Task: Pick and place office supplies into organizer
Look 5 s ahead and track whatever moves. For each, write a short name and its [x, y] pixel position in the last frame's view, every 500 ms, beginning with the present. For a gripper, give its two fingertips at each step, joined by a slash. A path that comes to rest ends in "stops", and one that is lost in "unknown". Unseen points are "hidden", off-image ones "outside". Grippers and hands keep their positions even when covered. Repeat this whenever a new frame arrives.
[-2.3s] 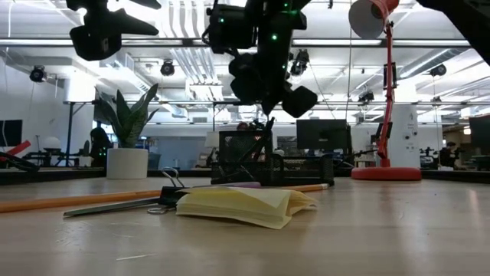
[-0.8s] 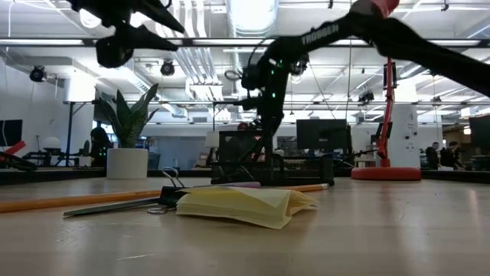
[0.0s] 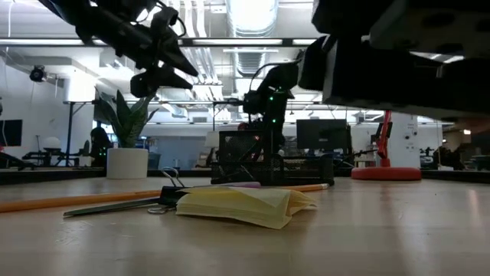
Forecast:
black pen: hidden hidden hidden hidden hidden hidden hidden hidden [229, 140] [222, 120] [218, 102]
robot's left gripper: [190, 85]/[194, 75] [189, 91]/[194, 82] [188, 92]/[193, 83] [188, 92]/[193, 83] [189, 91]/[193, 81] [188, 91]/[193, 82] [189, 90]/[194, 81] [189, 91]/[194, 81] [187, 82]/[191, 72] [164, 75]/[168, 66] [154, 78]/[158, 69]
robot's right gripper: [265, 170]/[264, 169] [264, 173]/[264, 172] [268, 180]/[267, 179] [269, 183]/[268, 182] [269, 184]/[269, 184] [269, 182]/[269, 182] [258, 171]/[258, 171] [250, 165]/[250, 165] [233, 140]/[233, 141] [223, 121]/[223, 121] [212, 93]/[213, 93]

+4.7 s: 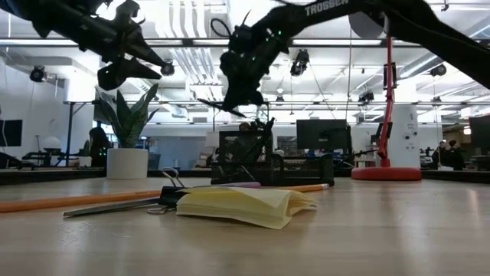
black pen: [221, 107] [216, 98] [224, 109] [231, 124] [233, 134] [234, 140] [243, 139] [248, 139] [249, 140] hidden hidden
black mesh desk organizer: [269, 161] [269, 161] [269, 161] [269, 161] [270, 161] [270, 162] [285, 162] [289, 162] stops
orange pencil: [274, 189] [274, 189] [274, 189] [274, 189] [274, 189] [274, 189] [274, 189] [274, 189] [274, 189] [274, 189] [285, 191]
robot's left gripper: [158, 74]/[162, 64] [154, 80]/[158, 71] [156, 87]/[160, 79] [168, 96]/[171, 88] [170, 94]/[174, 86] [170, 93]/[174, 85] [169, 94]/[174, 85] [171, 91]/[176, 82] [174, 89]/[175, 79] [166, 120]/[169, 107] [167, 102]/[170, 89]
robot's right gripper: [222, 109]/[222, 109] [209, 95]/[210, 96] [226, 115]/[227, 116] [234, 132]/[235, 133] [233, 137]/[237, 138] [238, 135]/[245, 138] [255, 133]/[262, 136] [253, 119]/[259, 119] [259, 108]/[253, 107] [235, 169]/[223, 163] [247, 191]/[233, 185]

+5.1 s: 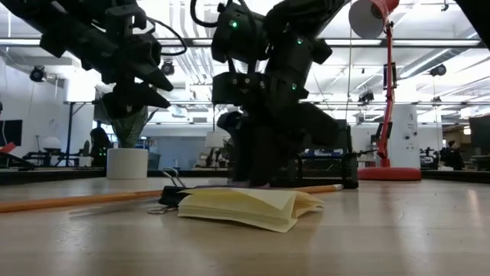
purple-handled scissors: [184, 194] [191, 191] [214, 151] [236, 112] [259, 72] [215, 8] [232, 54] [224, 52] [225, 38] [236, 62] [243, 71]
orange pencil: [82, 200] [83, 197] [102, 193] [120, 188] [139, 184] stops
orange pencil: [288, 191] [299, 192] stops
robot's left gripper: [167, 101]/[170, 87] [172, 90]/[174, 76] [173, 79]/[172, 65] [172, 60]/[171, 48] [168, 48]/[167, 34] [164, 51]/[163, 37] [138, 80]/[137, 68] [119, 97]/[120, 85] [107, 107]/[109, 97] [92, 121]/[92, 115] [84, 130]/[90, 121]
robot's right gripper: [251, 197]/[237, 191] [257, 201]/[255, 201] [257, 168]/[256, 168] [287, 99]/[287, 99] [285, 70]/[286, 70] outside [203, 22]/[202, 23] [191, 23]/[190, 24] [194, 7]/[194, 8] [206, 33]/[205, 33] [208, 42]/[208, 43]

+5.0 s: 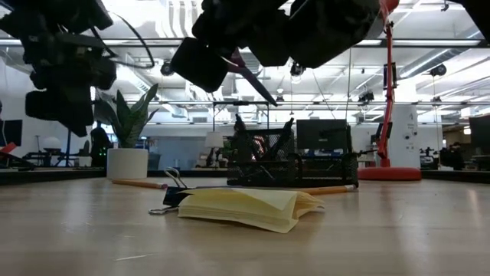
black pen: [249, 140] [249, 140] [249, 140] [249, 140] [249, 140] [249, 140] [249, 140] [249, 140] [243, 141] [241, 143] [240, 145]
purple-handled scissors: [243, 71] [244, 75] [245, 83] [246, 93] [247, 103] [236, 78] [239, 88] [245, 100] [243, 116] [243, 119] [243, 124]
robot's left gripper: [84, 130]/[90, 121] [103, 150]/[109, 143] [86, 154]/[88, 153] [98, 131]/[100, 129] [113, 127]/[117, 124] [118, 135]/[123, 134] [121, 143]/[126, 143] [144, 138]/[150, 136] [163, 122]/[170, 119] stops
robot's right gripper: [208, 42]/[208, 43] [209, 42]/[209, 43] [213, 53]/[213, 54] [210, 63]/[209, 63] [218, 71]/[217, 71] [209, 46]/[208, 47] [210, 49]/[209, 50] [223, 64]/[222, 65] [234, 84]/[233, 84] [236, 85]/[233, 86] [240, 73]/[230, 78]

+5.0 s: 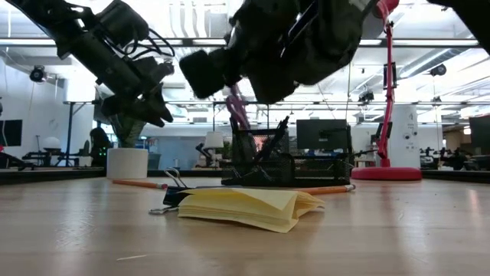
robot's left gripper: [162, 121]/[170, 118] [162, 108]/[168, 103] [167, 108]/[174, 102] outside outside outside outside [145, 24]/[139, 8] [129, 55]/[122, 40] [134, 60]/[128, 45] [135, 59]/[130, 45]
robot's right gripper: [240, 73]/[230, 78] [241, 8]/[236, 21] outside outside outside outside [282, 22]/[280, 27] [321, 84]/[312, 87] [361, 157]/[342, 160] [361, 190]/[344, 189] [340, 184]/[324, 182]

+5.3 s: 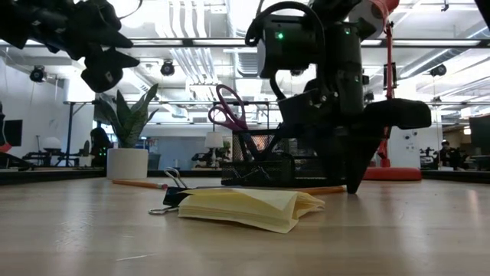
orange pencil: [299, 192] [298, 191] [296, 189] [296, 189] [296, 189] [296, 189] [296, 189] [296, 189] [298, 185] [301, 181] [305, 177]
robot's left gripper: [135, 61]/[131, 46] [136, 63]/[132, 49] [143, 49]/[138, 34] [150, 46]/[147, 31] [194, 124]/[195, 121] [245, 138]/[245, 138] [237, 124]/[237, 124] [236, 167]/[236, 167] [238, 171]/[238, 171] [242, 181]/[242, 181] [243, 191]/[243, 191]
robot's right gripper: [352, 198]/[338, 195] [351, 212]/[345, 211] [341, 168]/[340, 167] [342, 98]/[342, 98] [370, 142]/[366, 141] [365, 136]/[365, 136] [322, 106]/[322, 106] [331, 119]/[331, 119] [323, 138]/[323, 137] [313, 135]/[312, 134] [320, 141]/[320, 141]

